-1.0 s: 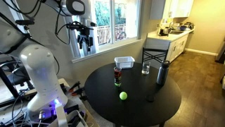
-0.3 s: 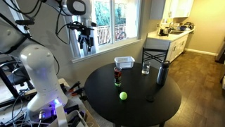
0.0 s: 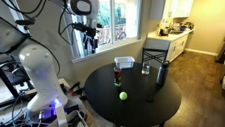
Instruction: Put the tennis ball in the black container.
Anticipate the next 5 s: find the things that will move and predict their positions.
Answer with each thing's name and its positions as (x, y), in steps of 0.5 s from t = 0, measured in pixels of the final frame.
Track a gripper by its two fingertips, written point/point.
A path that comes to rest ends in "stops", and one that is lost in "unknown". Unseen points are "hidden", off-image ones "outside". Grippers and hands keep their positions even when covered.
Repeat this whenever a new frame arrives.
gripper: (93, 53)/(86, 49) (103, 59)/(98, 53) (111, 69)/(107, 61) (113, 77)/(111, 68) (114, 77)/(111, 68) (115, 78)/(112, 69) (125, 87)/(125, 79) (127, 94)/(127, 86) (126, 96)/(126, 88) (124, 98)/(124, 91) (123, 98)/(123, 92)

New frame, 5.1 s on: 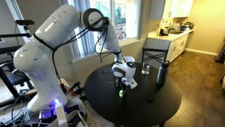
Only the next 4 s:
green tennis ball: (123, 93) (127, 83) (130, 72) (125, 67) (120, 66) (118, 67) (117, 69) stops
gripper: (123, 97)/(123, 91) (127, 85)/(127, 80) (130, 75)/(129, 69) (126, 69)/(125, 64) (121, 68)/(120, 63) (118, 68)/(117, 63) stops

